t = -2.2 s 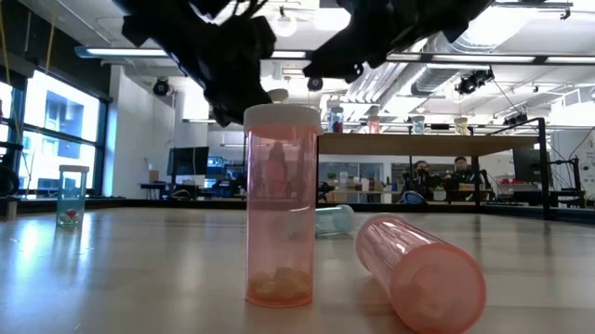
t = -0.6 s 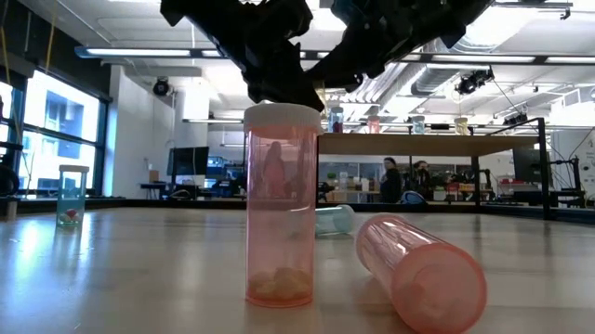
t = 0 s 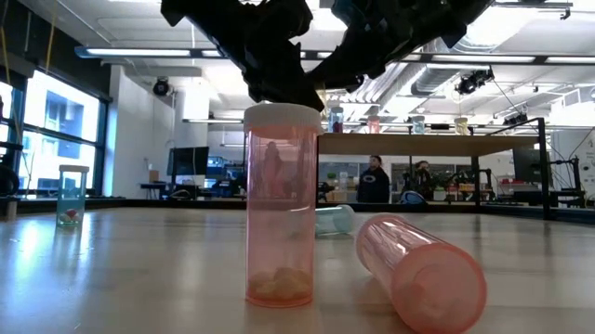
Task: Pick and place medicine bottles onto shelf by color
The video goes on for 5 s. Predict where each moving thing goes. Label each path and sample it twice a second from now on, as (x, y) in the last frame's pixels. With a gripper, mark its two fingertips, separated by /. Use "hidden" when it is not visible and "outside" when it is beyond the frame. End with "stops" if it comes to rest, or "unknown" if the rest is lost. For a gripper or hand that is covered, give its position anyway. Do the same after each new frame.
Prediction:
yellow pill bottle with white cap: (316, 95) (337, 71) (369, 59) (410, 77) (445, 96) (475, 112) (485, 117) (479, 122) stops
robot's left gripper: (316, 114)/(320, 110) (314, 112)/(318, 108) (304, 89)/(307, 86) (288, 107)/(293, 105) (294, 102)/(299, 99) stops
robot's right gripper: (308, 80)/(305, 85) (328, 56)/(327, 61) (361, 39)/(363, 41) (401, 72)/(406, 73) (441, 91)/(449, 92) (466, 102)/(476, 101) (476, 104)/(487, 104) (469, 113)/(479, 113) (468, 118)/(479, 118) stops

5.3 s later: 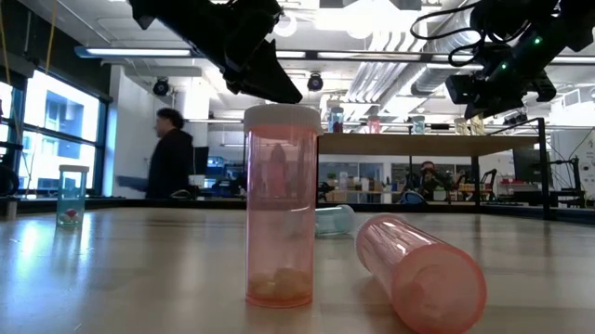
robot's left gripper: (294, 103)/(300, 100) (294, 103)/(300, 100) (292, 105)/(297, 103) (287, 111)/(292, 109) (267, 129)/(268, 123) (218, 144)/(214, 139) (146, 122)/(140, 114) (59, 135)/(57, 130) (24, 173)/(36, 175) (37, 209)/(54, 218) (64, 208)/(82, 216)
robot's right gripper: (466, 119)/(477, 119) (465, 121)/(479, 120) (462, 116)/(481, 114) (446, 97)/(463, 98) (424, 81)/(435, 89) (417, 72)/(424, 84) (401, 79)/(407, 90) (390, 72)/(396, 83) (393, 78)/(398, 87) stops

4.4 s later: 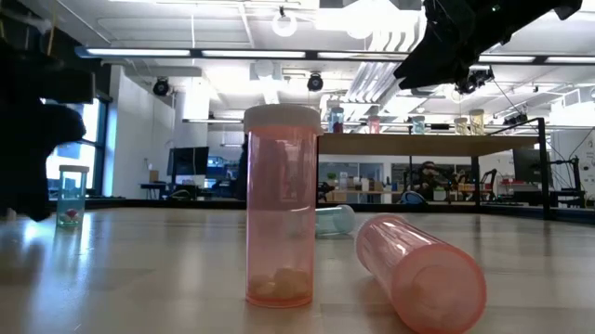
teal pill bottle with white cap: (72, 196) (74, 196) (76, 196) (77, 196) (80, 190) (103, 164) (175, 114) (223, 110) (250, 99) (262, 95) (266, 93)
robot's left gripper: (32, 206)/(49, 214) (60, 208)/(79, 216) (76, 211)/(95, 221) (79, 217)/(97, 224) (83, 219)/(93, 223) (113, 193)/(119, 197) (200, 143)/(200, 137) (241, 140)/(240, 136) (273, 124)/(271, 122) (283, 119)/(283, 116) (292, 108)/(294, 105)
robot's right gripper: (394, 76)/(399, 86) (394, 75)/(399, 86) (395, 77)/(399, 87) (395, 77)/(399, 87) (394, 76)/(399, 87) (394, 75)/(399, 86) (394, 76)/(397, 87) (377, 59)/(376, 75) (339, 35)/(333, 50) (287, 44)/(286, 54) (268, 53)/(269, 64)

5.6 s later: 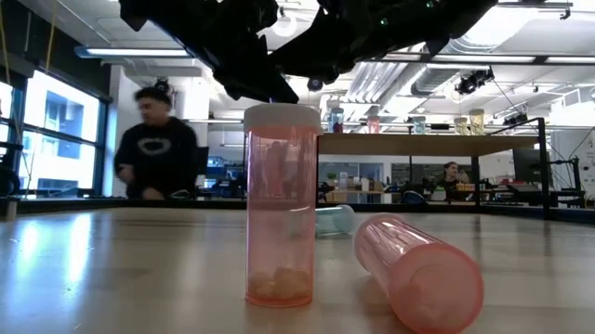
teal pill bottle with white cap: (271, 91) (271, 91) (277, 89) (300, 56) (321, 11) hidden hidden hidden hidden (322, 20) (322, 25)
robot's left gripper: (295, 105)/(297, 102) (295, 104)/(297, 101) (296, 104)/(299, 99) (296, 100)/(299, 94) (319, 43)/(325, 32) (328, 11)/outside (329, 0)/outside outside (328, 19)/(330, 12) (324, 39)/(327, 33) (322, 48)/(324, 42)
robot's right gripper: (269, 59)/(269, 66) (269, 60)/(269, 66) (276, 61)/(276, 66) (291, 39)/(291, 45) outside outside outside outside outside outside outside/(325, 18)

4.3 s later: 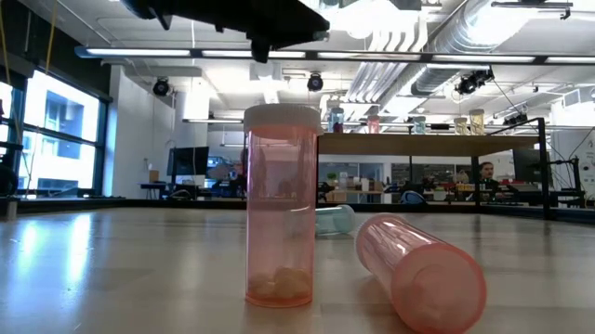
teal pill bottle with white cap: (323, 18) (322, 23) (322, 28) (322, 33) (324, 28) (348, 22) (399, 33) (428, 69) (434, 102) (435, 120) (435, 120)
robot's left gripper: (325, 33)/(328, 27) (322, 47)/(325, 41) (321, 49)/(324, 44) (321, 50)/(324, 44) (320, 51)/(325, 42) (316, 55)/(325, 44) (316, 55)/(325, 44) (316, 55)/(325, 44) (315, 60)/(323, 48) stops
robot's right gripper: outside outside/(335, 8) (326, 5)/(320, 23) (324, 10)/(321, 19) (324, 10)/(322, 19) outside/(352, 5) (401, 16)/(404, 19) (425, 63)/(430, 65) (425, 95)/(431, 97) (427, 110)/(433, 112) (424, 116)/(430, 118)

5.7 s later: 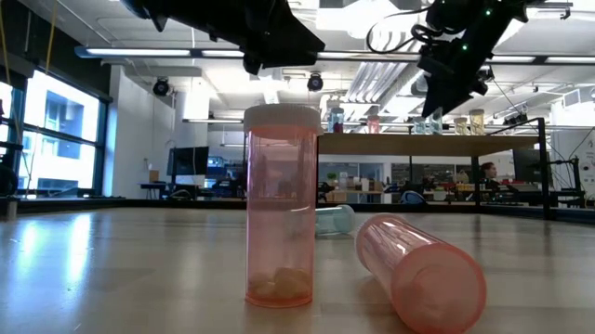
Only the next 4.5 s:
robot's left gripper: (315, 60)/(323, 49) (315, 60)/(323, 49) (311, 72)/(318, 62) (298, 91)/(302, 82) (251, 118)/(242, 105) (214, 93)/(188, 61) (240, 120)/(194, 89) (260, 224)/(205, 222) (297, 252)/(244, 250) (316, 255)/(274, 248)
robot's right gripper: (424, 118)/(433, 120) (418, 109)/(427, 111) (420, 64)/(425, 74) (439, 56)/(442, 69) (432, 69)/(434, 79) (407, 59)/(406, 72) (397, 51)/(396, 66) stops

